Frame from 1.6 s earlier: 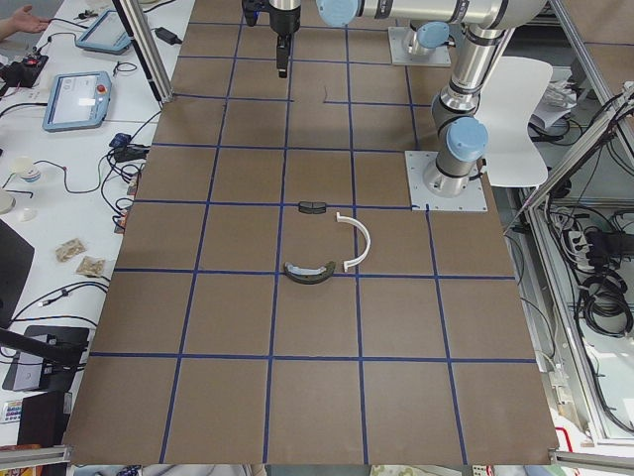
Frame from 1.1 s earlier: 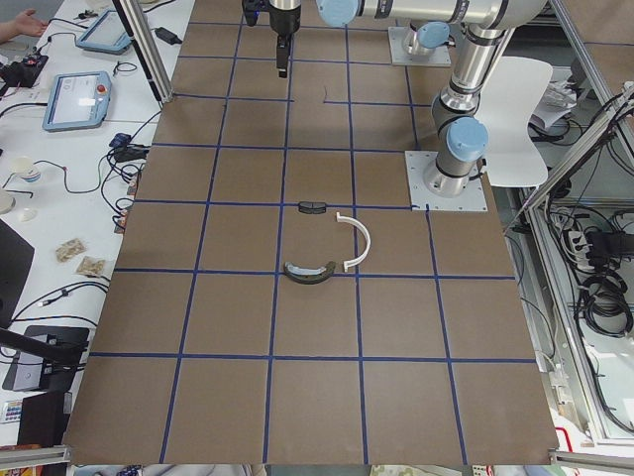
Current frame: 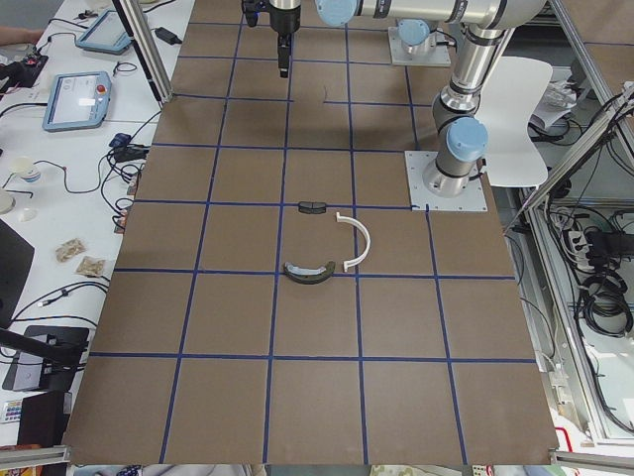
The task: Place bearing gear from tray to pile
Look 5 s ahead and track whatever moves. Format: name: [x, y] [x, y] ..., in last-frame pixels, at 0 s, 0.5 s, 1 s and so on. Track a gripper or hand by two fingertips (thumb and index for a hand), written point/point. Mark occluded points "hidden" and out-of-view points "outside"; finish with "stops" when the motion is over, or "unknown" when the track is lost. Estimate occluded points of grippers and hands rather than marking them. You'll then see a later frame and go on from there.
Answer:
robot's left gripper: [285, 78]/[286, 57] [285, 78]/[287, 58] [286, 78]/[287, 58] [286, 78]/[287, 58] [285, 78]/[287, 58] [286, 78]/[287, 58] [286, 78]/[287, 57] [286, 78]/[287, 57] [286, 78]/[287, 58] [290, 84]/[293, 63] [287, 94]/[290, 73]
robot's right gripper: outside outside outside outside outside outside outside outside outside [283, 10]/[279, 8] [286, 55]/[283, 52]

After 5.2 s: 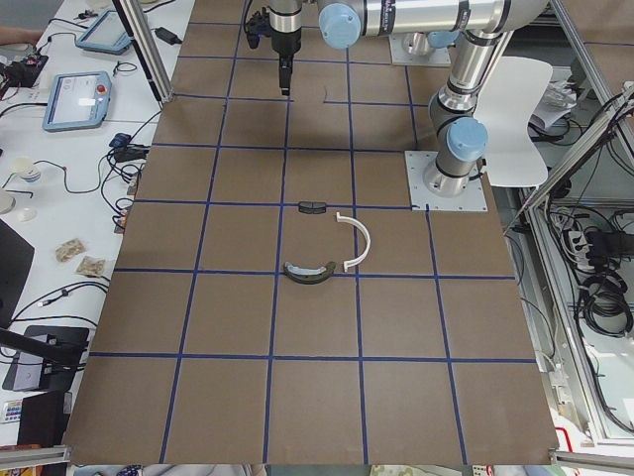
small black bearing gear: hidden hidden hidden hidden hidden hidden hidden hidden [268, 139] [278, 167] [290, 204]
robot's left gripper: [286, 97]/[288, 75] [284, 107]/[286, 86] [285, 114]/[287, 93] [276, 109]/[276, 89] [278, 109]/[278, 92] [287, 111]/[286, 96] [289, 112]/[288, 103] [286, 108]/[286, 104] [272, 128]/[273, 123] [279, 197]/[281, 191] [298, 238]/[300, 231]
robot's right gripper: [289, 72]/[286, 69] [294, 98]/[291, 94] [284, 69]/[278, 56] [280, 8]/outside outside outside outside outside outside outside outside

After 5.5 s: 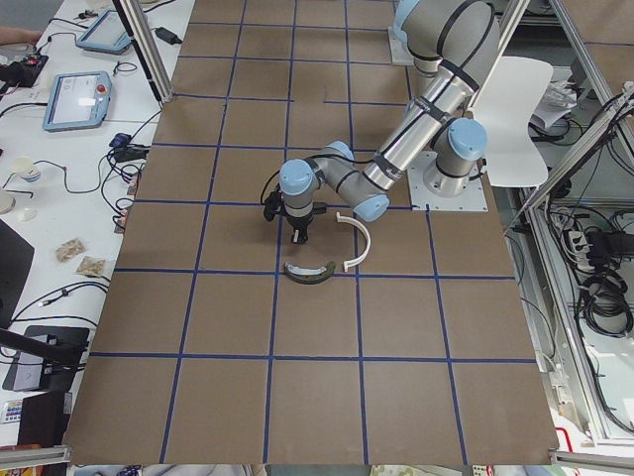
small black bearing gear: hidden hidden hidden hidden hidden hidden hidden hidden hidden [277, 133] [281, 171]
human hand: [44, 32]/[38, 43] [44, 32]/[38, 43] [44, 32]/[38, 43] [40, 35]/[37, 44] [34, 42]/[36, 47] [29, 49]/[36, 50] outside outside outside outside outside
robot's left gripper: [301, 242]/[303, 235] [269, 216]/[279, 200] [251, 167]/[262, 152] [261, 140]/[267, 125] [274, 125]/[277, 110] [286, 118]/[287, 104] [288, 123]/[288, 110] [290, 122]/[290, 112] [286, 118]/[286, 114] [277, 135]/[278, 131] [286, 188]/[288, 182]
robot's right gripper: outside [288, 27]/[287, 25] [290, 81]/[290, 78] [289, 87]/[288, 84] [281, 62]/[278, 48] [290, 12]/outside outside stops

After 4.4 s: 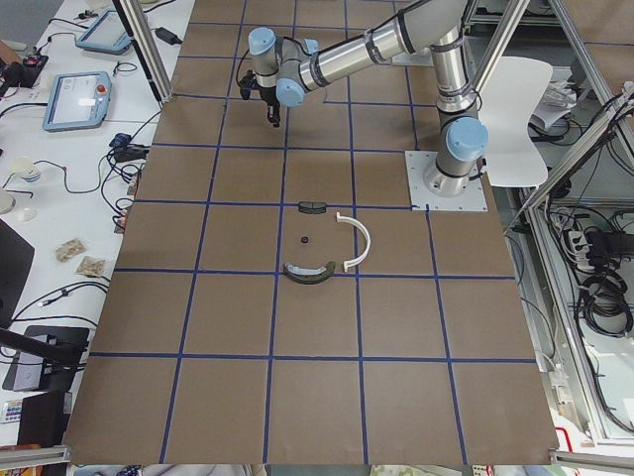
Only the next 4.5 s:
small black bearing gear: [276, 125] [280, 163] [286, 192] [292, 217] [297, 232] stops
robot's left gripper: [278, 127]/[278, 122] [283, 177]/[285, 172] [302, 220]/[304, 214] [302, 230]/[304, 223] [299, 232]/[302, 224] [291, 214]/[296, 202] [281, 141]/[286, 130] [288, 82]/[290, 71] [302, 72]/[306, 59] [306, 78]/[309, 60]

